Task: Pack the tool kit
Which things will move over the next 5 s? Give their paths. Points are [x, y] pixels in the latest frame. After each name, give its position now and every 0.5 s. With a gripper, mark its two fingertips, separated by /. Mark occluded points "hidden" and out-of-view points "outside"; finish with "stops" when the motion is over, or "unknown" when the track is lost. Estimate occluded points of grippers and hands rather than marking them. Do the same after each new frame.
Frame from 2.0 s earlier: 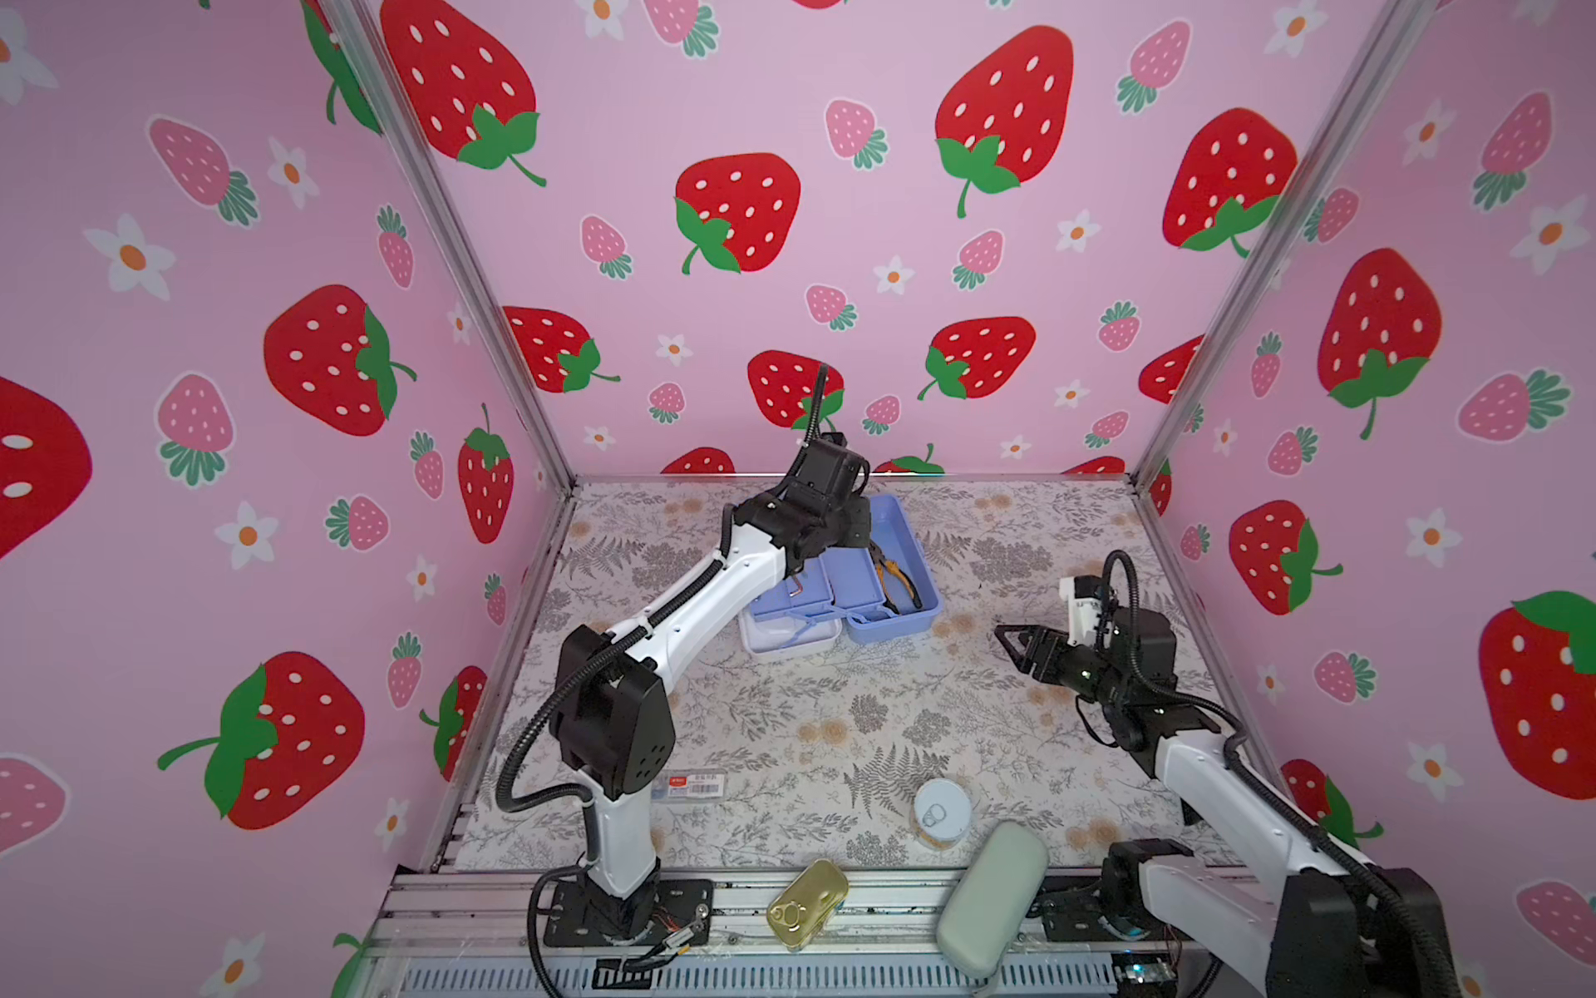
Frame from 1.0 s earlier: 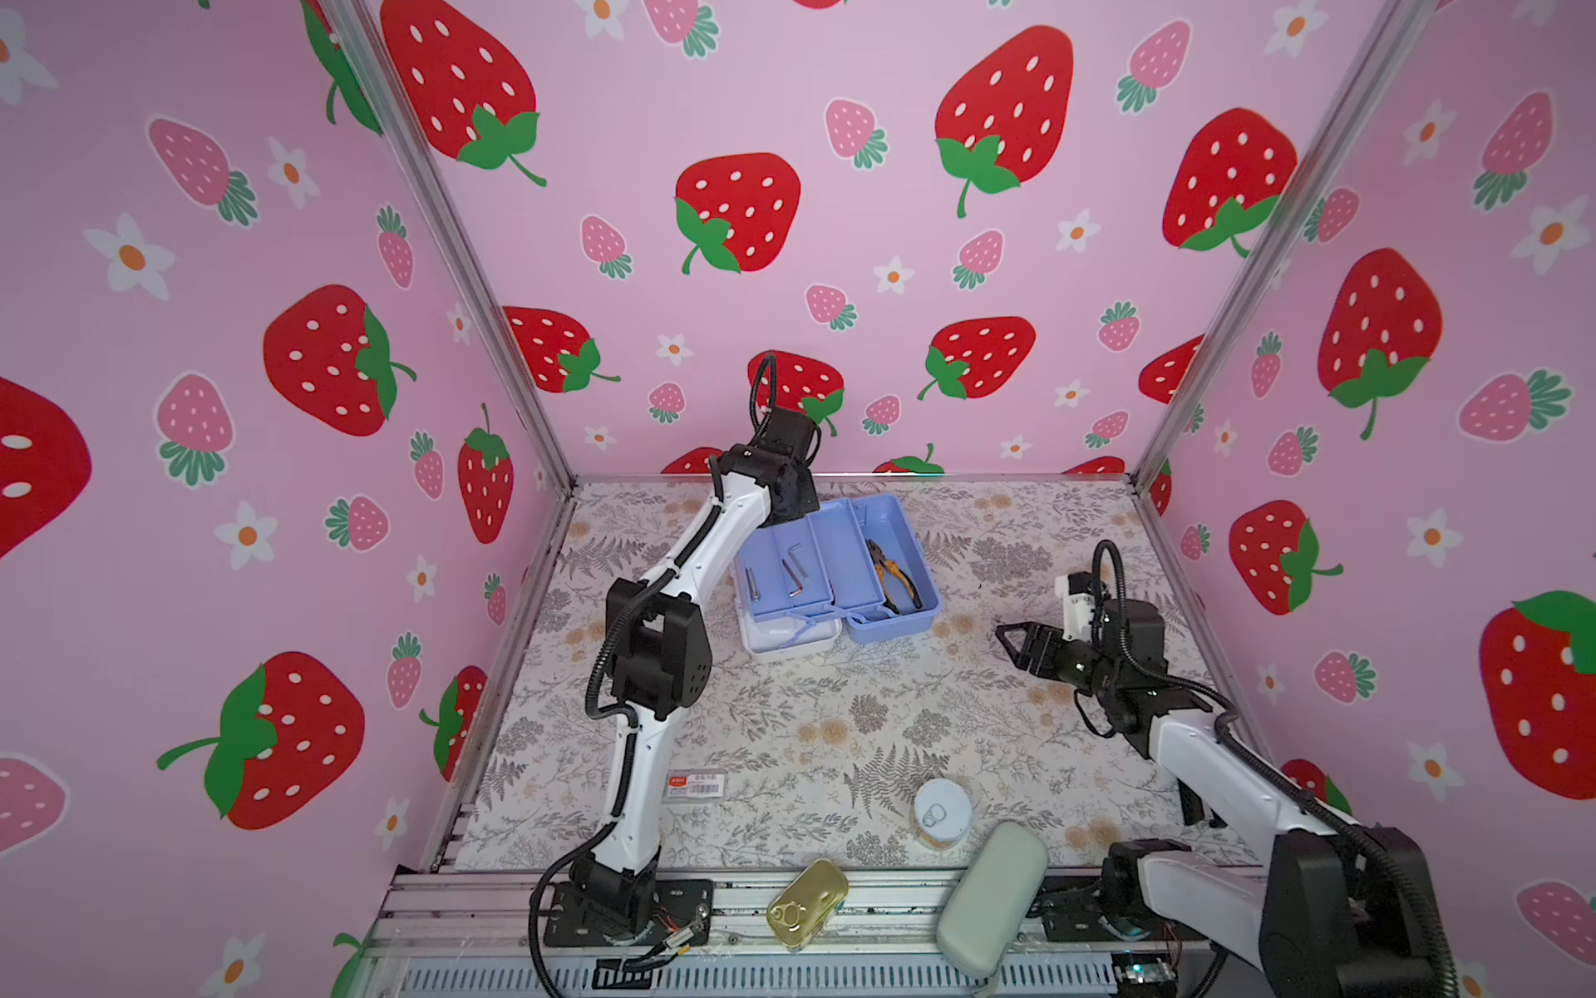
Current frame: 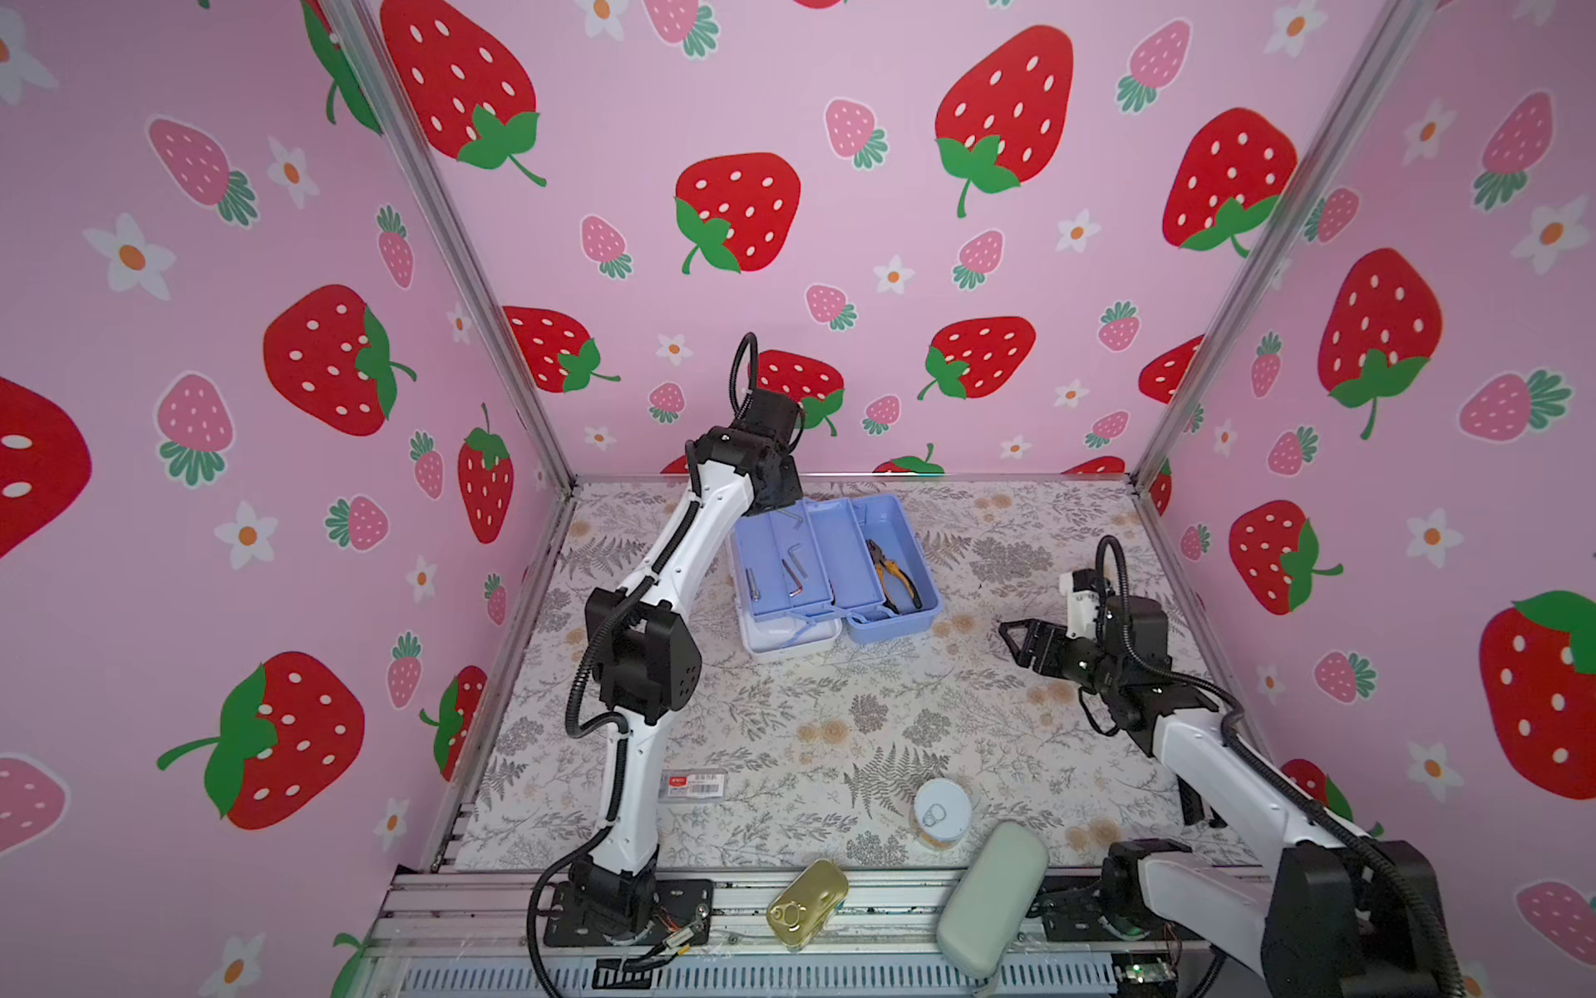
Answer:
left gripper: [775, 506]/[790, 506] [768, 501]/[783, 501] [751, 504]/[766, 504] [731, 527]/[728, 540] [731, 572]/[718, 590] [740, 611]/[725, 632] [745, 620]/[733, 641] [761, 623]/[757, 640] [775, 628]/[778, 643] [771, 629]/[773, 646] [758, 626]/[763, 644]
right gripper: [1000, 624]/[1002, 634] [1000, 624]/[1005, 634] [1002, 621]/[1007, 634] [1001, 621]/[1006, 634] [996, 620]/[1000, 634] [977, 617]/[983, 631] [945, 589]/[950, 602] [921, 575]/[925, 588] [916, 586]/[919, 598] [913, 596]/[915, 609] [900, 601]/[903, 614]

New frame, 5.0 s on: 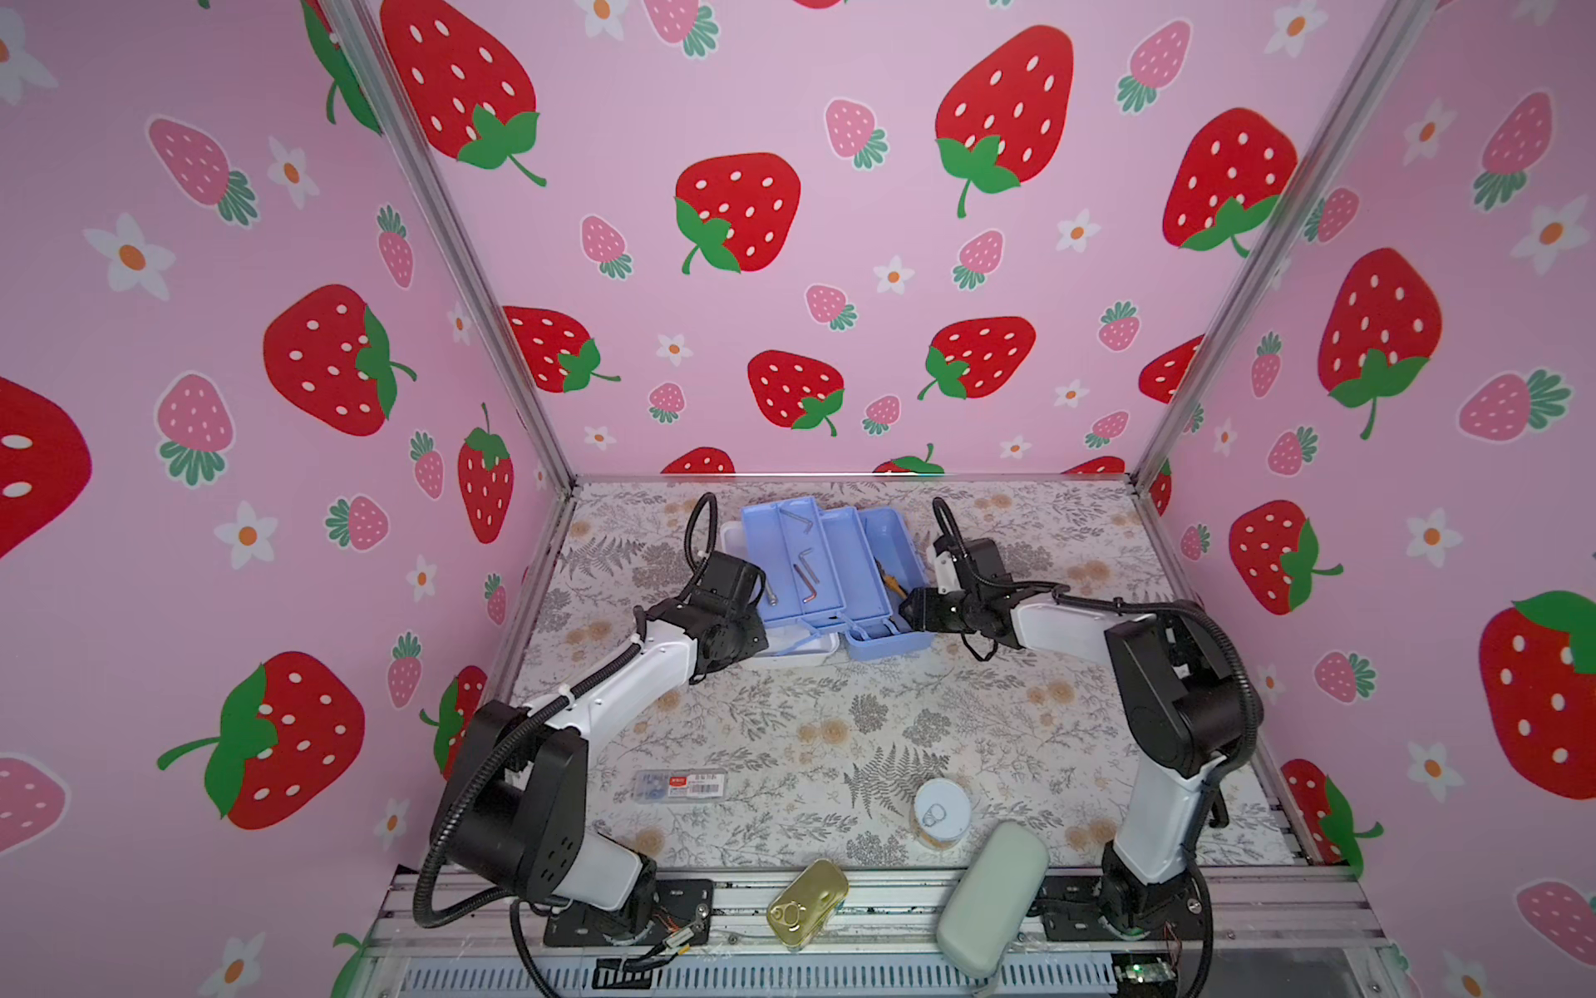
blue toolbox with white lid: [828, 579] [830, 574] [845, 572] [860, 569] [869, 571] [880, 574] [880, 574] [861, 575] [848, 576] stops
left gripper: [758, 626]/[763, 644] [768, 591]/[773, 611] [798, 565]/[801, 589] [827, 539]/[830, 566] [867, 524]/[865, 551] [915, 534]/[910, 559] [865, 516]/[860, 544] [809, 519]/[802, 541] [791, 525]/[785, 540] [822, 530]/[819, 544] [838, 533]/[835, 548]
right gripper: [900, 601]/[903, 614] [900, 599]/[903, 614] [909, 593]/[912, 607] [918, 587]/[921, 600] [940, 586]/[945, 597] [953, 601]/[955, 611] [953, 604]/[955, 614] [927, 629]/[931, 639] [908, 633]/[913, 643] [902, 606]/[904, 633] [897, 584]/[896, 633]

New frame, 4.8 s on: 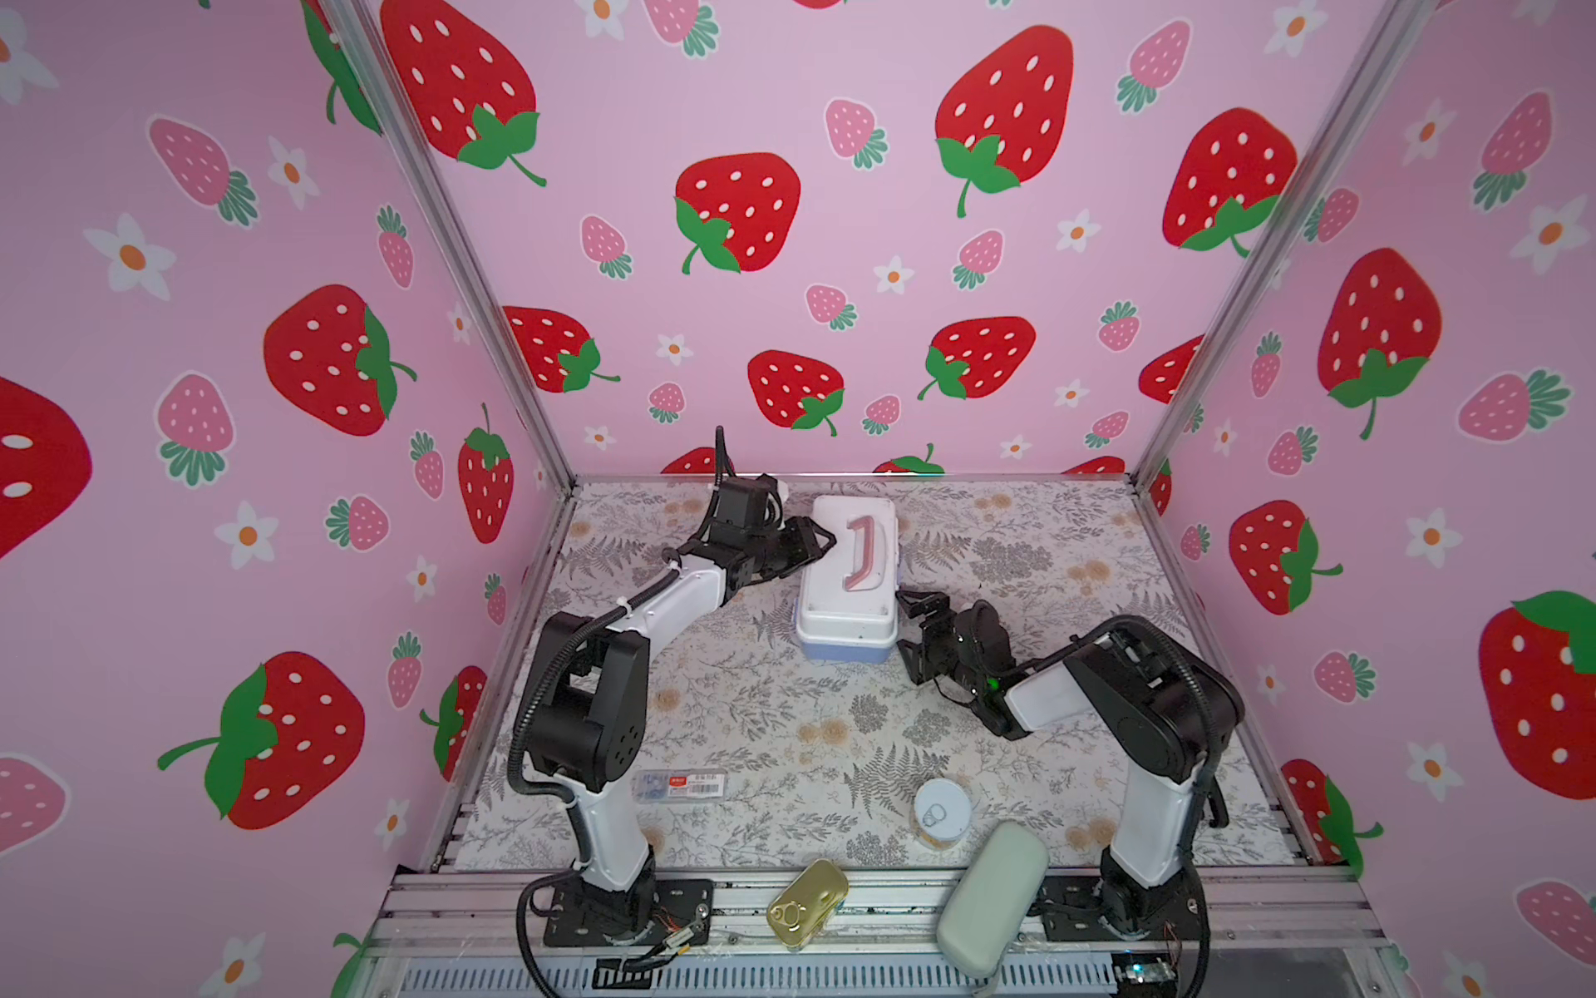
left gripper: [830, 531]/[828, 546] [853, 535]/[848, 552] [861, 536]/[856, 553] stops
right gripper: [898, 594]/[898, 641] [896, 564]/[892, 615] [895, 550]/[892, 596] [894, 543]/[895, 580] [893, 537]/[897, 563] [893, 532]/[895, 546] [891, 537]/[893, 549] [883, 546]/[885, 556] stops

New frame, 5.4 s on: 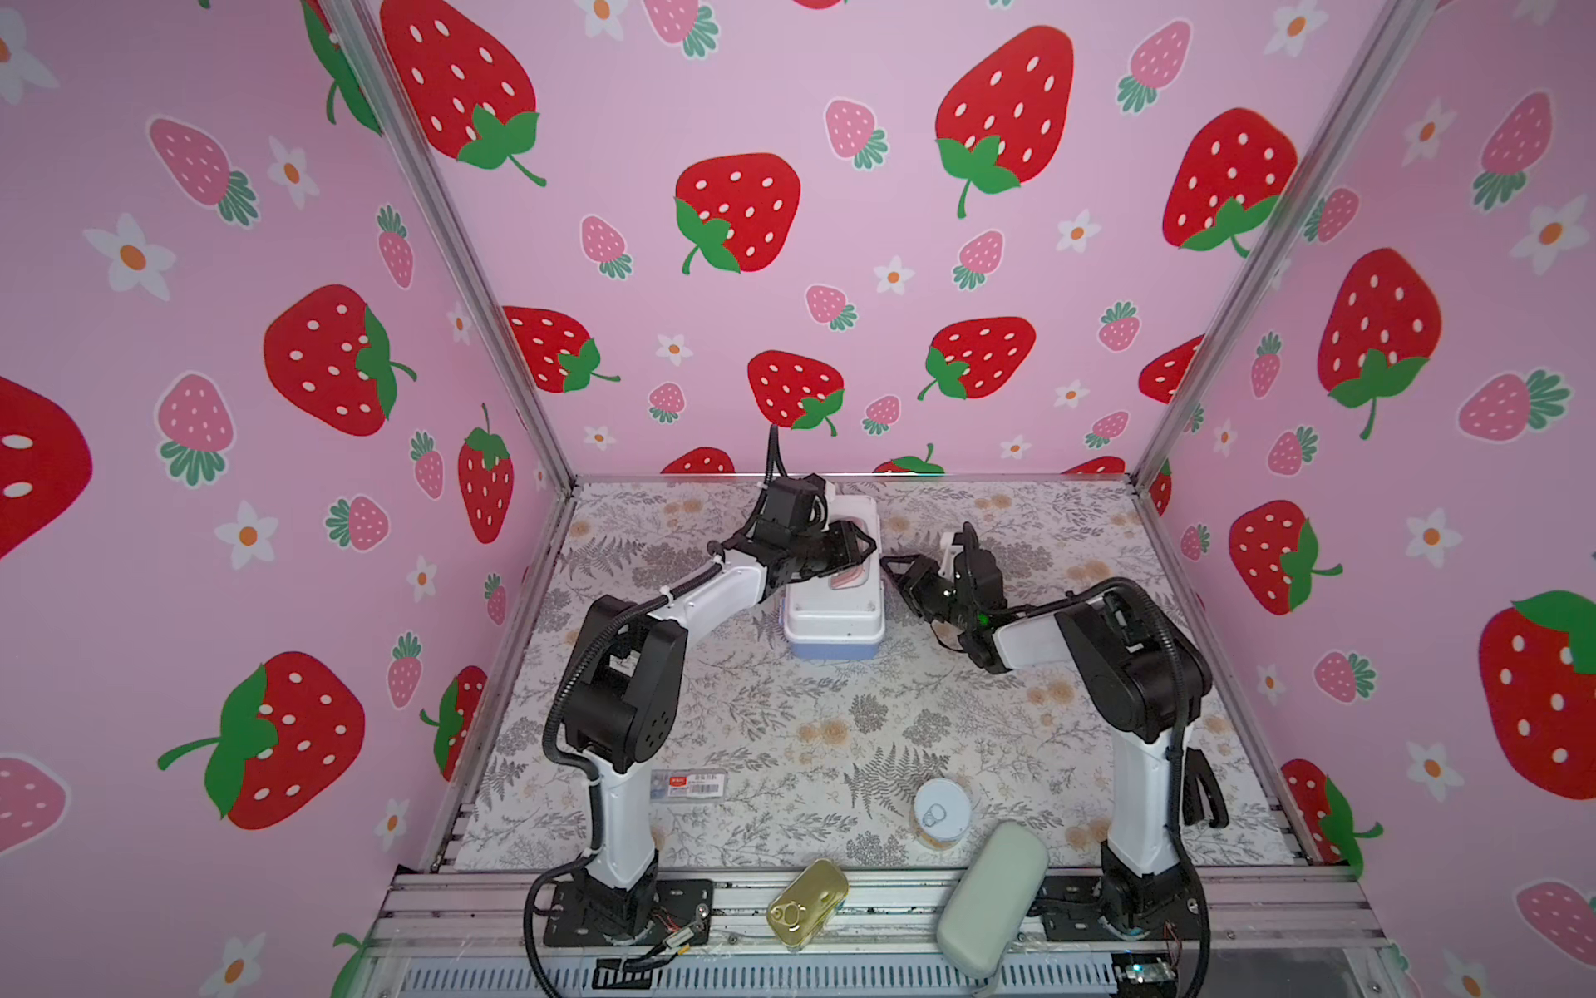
right gripper: [880, 556]/[883, 566] [878, 561]/[881, 571] [878, 561]/[880, 571] [878, 563]/[880, 573] [878, 564]/[880, 574] [878, 566]/[880, 576] [880, 574]/[882, 584] [906, 580]/[908, 590] [921, 580]/[924, 588] [890, 574]/[892, 582] [884, 568]/[886, 576]

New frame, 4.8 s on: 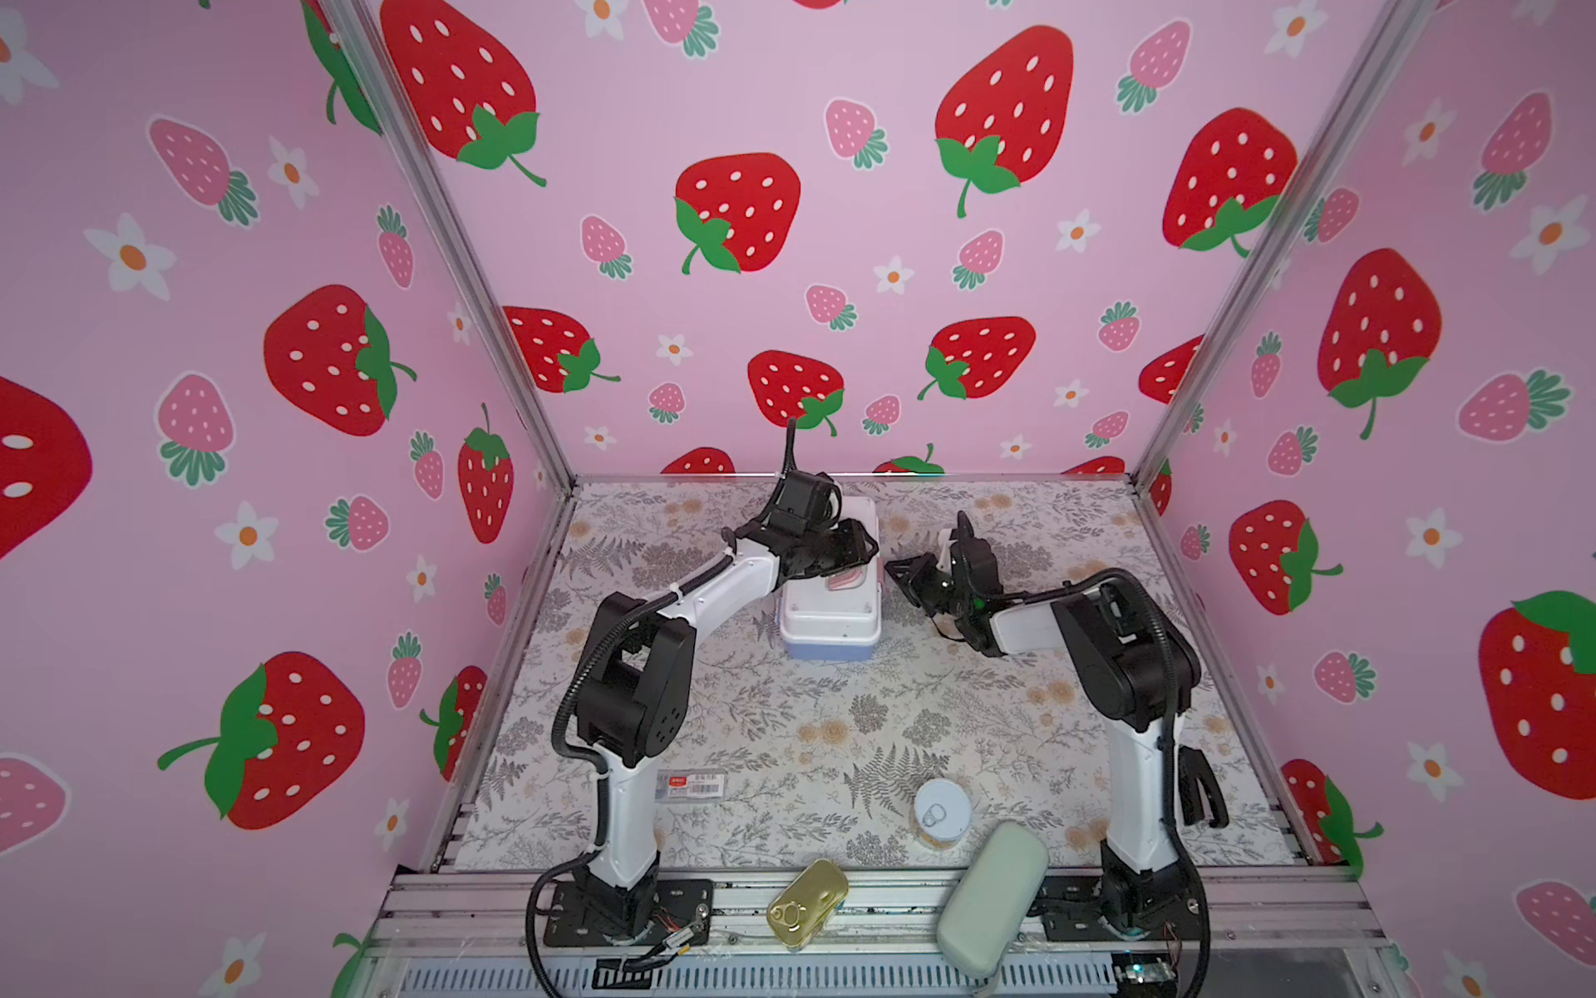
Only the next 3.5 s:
left gripper: [875, 541]/[870, 556] [875, 541]/[870, 556] [875, 541]/[870, 556] [814, 519]/[816, 551] [690, 561]/[697, 577] [686, 597]/[696, 595] [672, 618]/[682, 618] [666, 615]/[676, 617]
right gripper: [885, 564]/[888, 571] [883, 576]/[883, 586] [883, 586]/[883, 596] [941, 571]/[943, 581] [1028, 556]/[1061, 563] [1046, 564]/[1103, 563] [1038, 599]/[1085, 596] [1052, 602]/[1093, 599]

